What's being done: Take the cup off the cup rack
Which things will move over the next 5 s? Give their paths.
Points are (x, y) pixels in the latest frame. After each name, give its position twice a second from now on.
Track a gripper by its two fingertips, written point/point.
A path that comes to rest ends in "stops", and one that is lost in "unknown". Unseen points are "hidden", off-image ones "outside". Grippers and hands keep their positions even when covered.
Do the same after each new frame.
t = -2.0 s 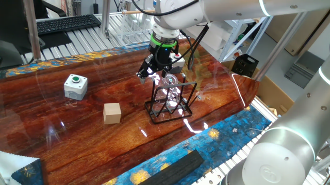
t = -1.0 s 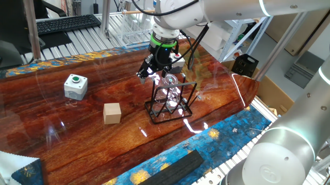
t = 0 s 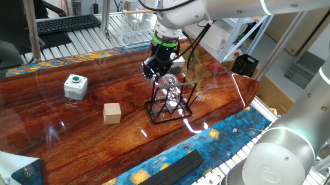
gripper: (146, 83)/(157, 81) (151, 83)/(151, 83) (153, 82)/(153, 82) (157, 82)/(157, 82) (158, 82)/(160, 81) (158, 79)/(164, 78) (154, 77)/(170, 74) (153, 75)/(173, 72) stops

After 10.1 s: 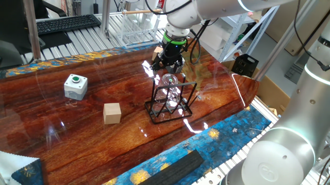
gripper: (154, 76)/(173, 72) (154, 76)/(173, 73) (154, 76)/(173, 73) (154, 76)/(173, 73) (154, 76)/(173, 73) (156, 77)/(175, 74) (159, 80)/(177, 77) (158, 82)/(177, 79) (159, 83)/(177, 79) (158, 85)/(177, 81) (158, 86)/(177, 82)

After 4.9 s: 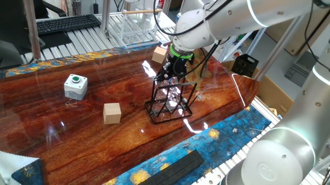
clear glass cup with handle: (168, 89) (168, 90) (168, 90) (169, 88) (170, 85) (171, 81) (173, 75) (174, 70) (171, 64) (162, 62) (157, 62)
gripper: (158, 86)/(176, 82) (159, 86)/(175, 82) (161, 87)/(174, 83) (162, 84)/(175, 81) (164, 80)/(177, 77) (165, 75)/(179, 72) (168, 70)/(181, 67) (169, 64)/(182, 60) (166, 60)/(179, 56) (157, 57)/(171, 55) (150, 56)/(164, 53)

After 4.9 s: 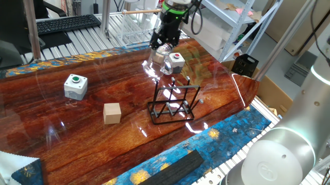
clear glass cup with handle: (158, 61) (153, 63) (149, 66) (146, 69) (143, 71) (141, 74) (140, 77) (139, 79) stops
gripper: (151, 56)/(165, 53) (147, 58)/(161, 55) (143, 61)/(157, 58) (140, 64)/(154, 61) (138, 67)/(152, 64) (136, 70)/(150, 67) (134, 73)/(148, 70) (134, 75)/(148, 72) (132, 75)/(148, 73) (131, 73)/(151, 70) (136, 68)/(151, 66)

